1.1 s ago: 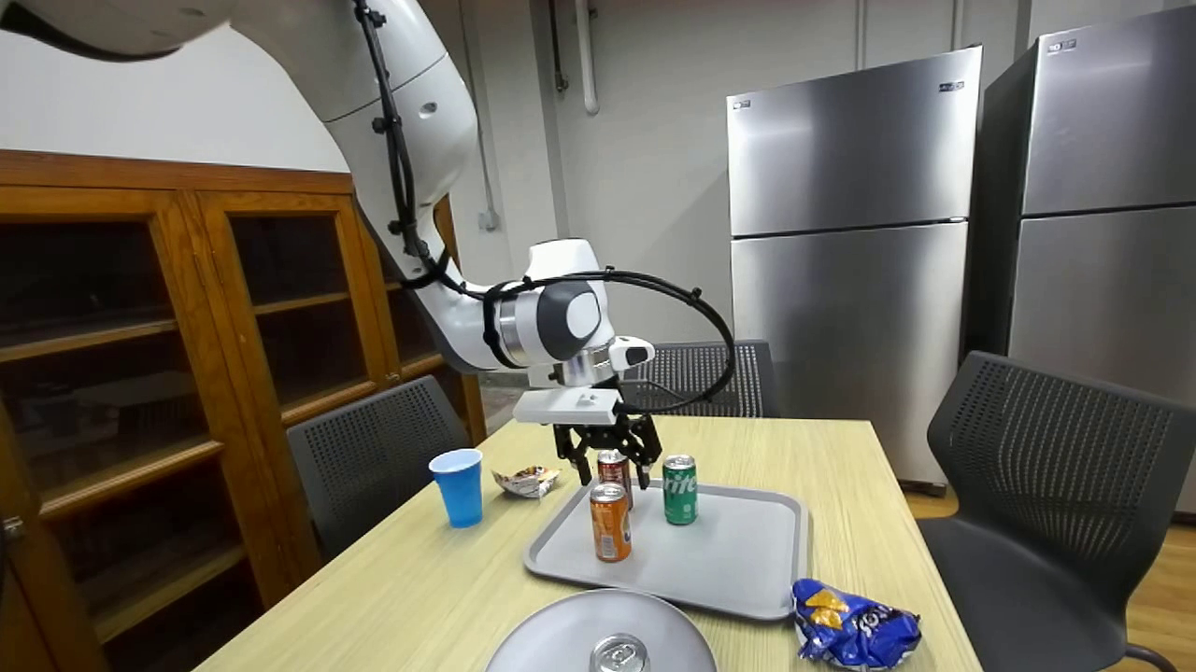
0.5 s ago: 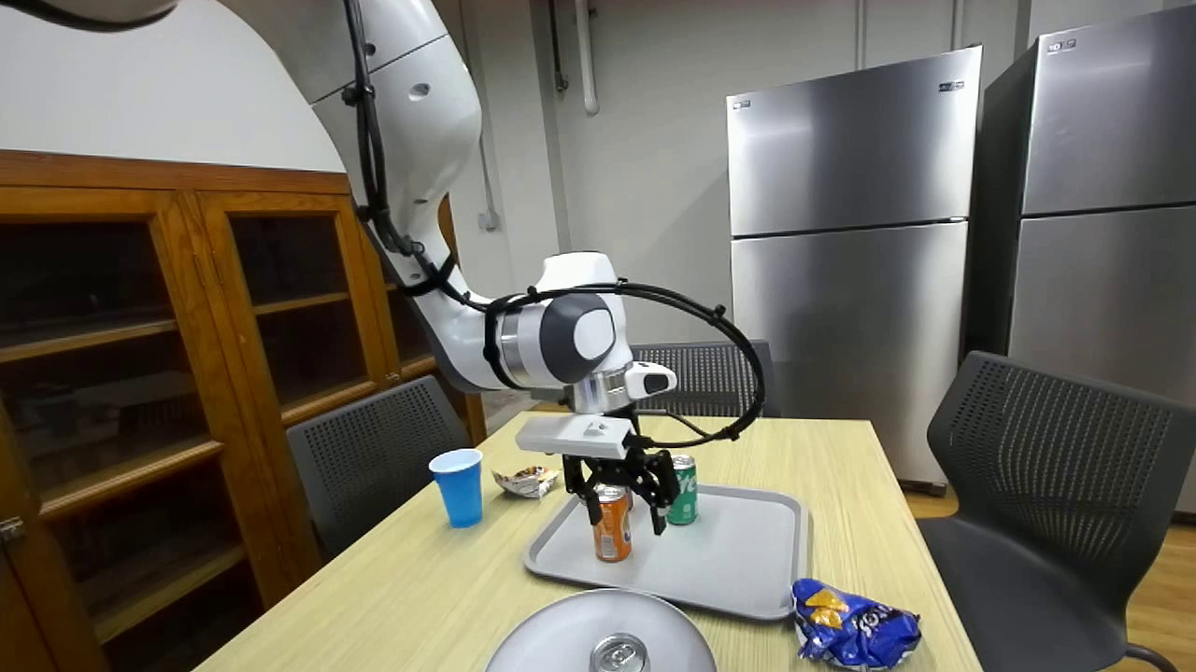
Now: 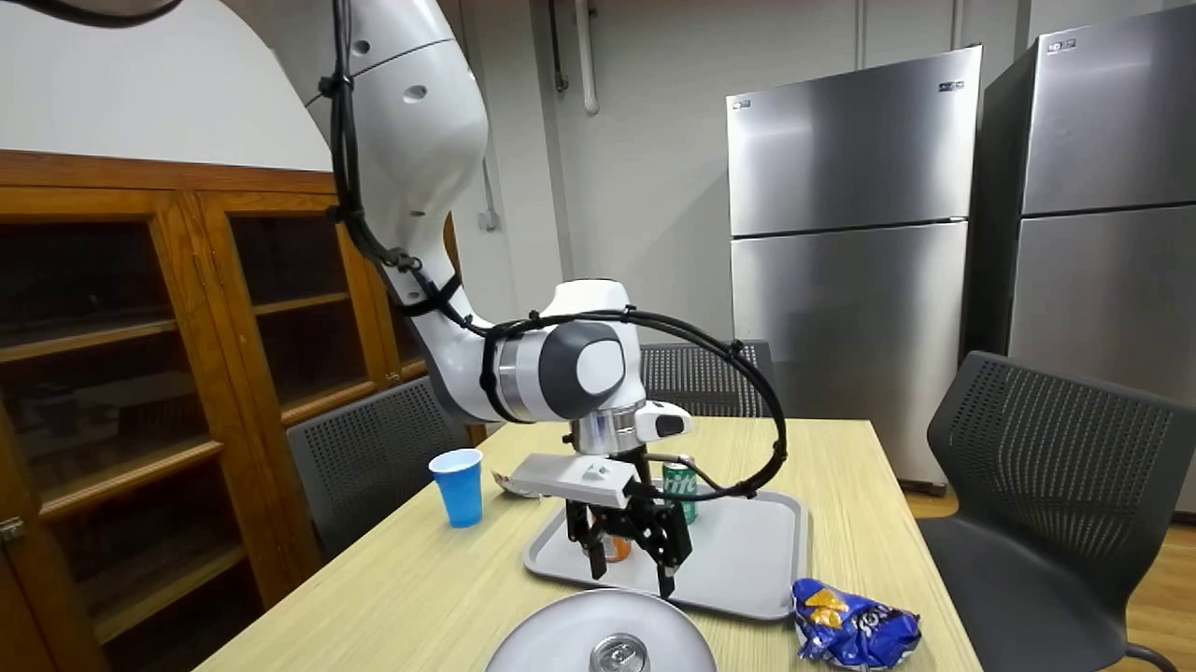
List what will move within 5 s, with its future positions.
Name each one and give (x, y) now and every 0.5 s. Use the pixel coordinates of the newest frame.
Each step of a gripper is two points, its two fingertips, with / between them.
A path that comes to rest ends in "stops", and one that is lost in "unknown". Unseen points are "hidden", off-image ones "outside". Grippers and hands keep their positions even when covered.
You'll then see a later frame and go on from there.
silver Diet Coke can: (620, 666) (620, 666) (620, 666) (619, 667) (626, 653) (640, 625) (662, 558) (677, 530) (694, 533) (705, 534) (706, 534)
gripper: (667, 591)/(601, 577) (666, 643)/(600, 617) outside/(591, 650) outside/(589, 660) outside/(597, 664) (657, 622)/(610, 605) (679, 551)/(635, 540) (694, 521)/(653, 512) (713, 526)/(675, 517) (722, 526)/(685, 517) (731, 506)/(677, 497)

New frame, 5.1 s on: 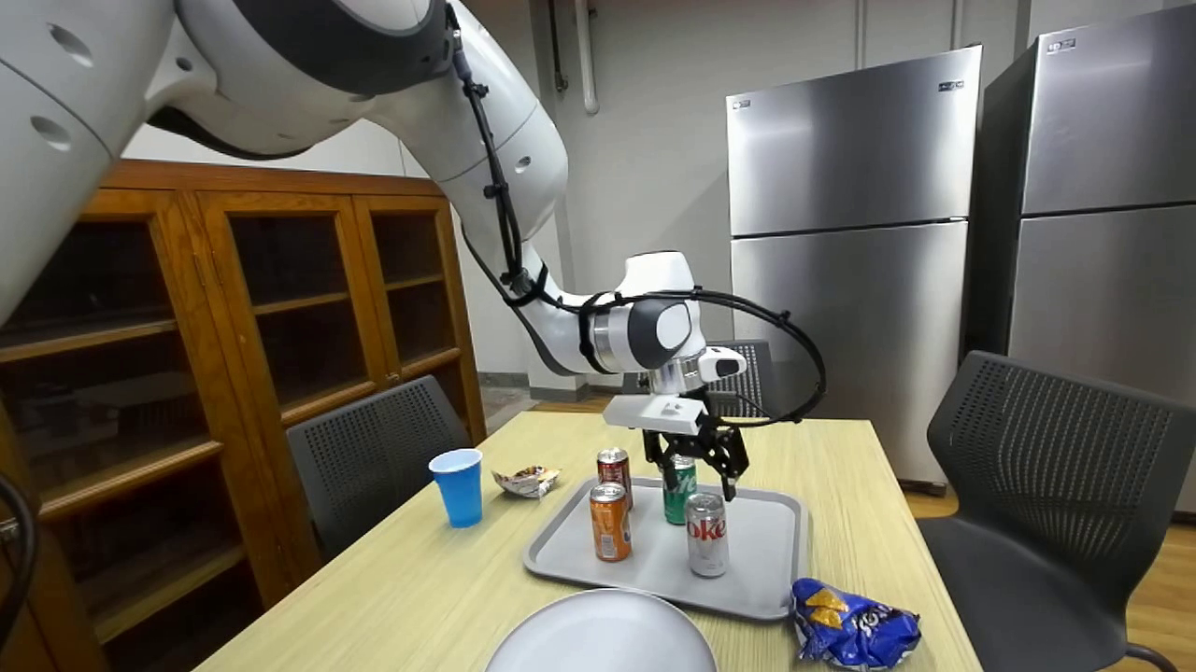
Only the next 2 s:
gripper: (730, 498)/(676, 490) (716, 460)/(662, 456) (677, 427)/(626, 426) (648, 411)/(596, 412) unknown

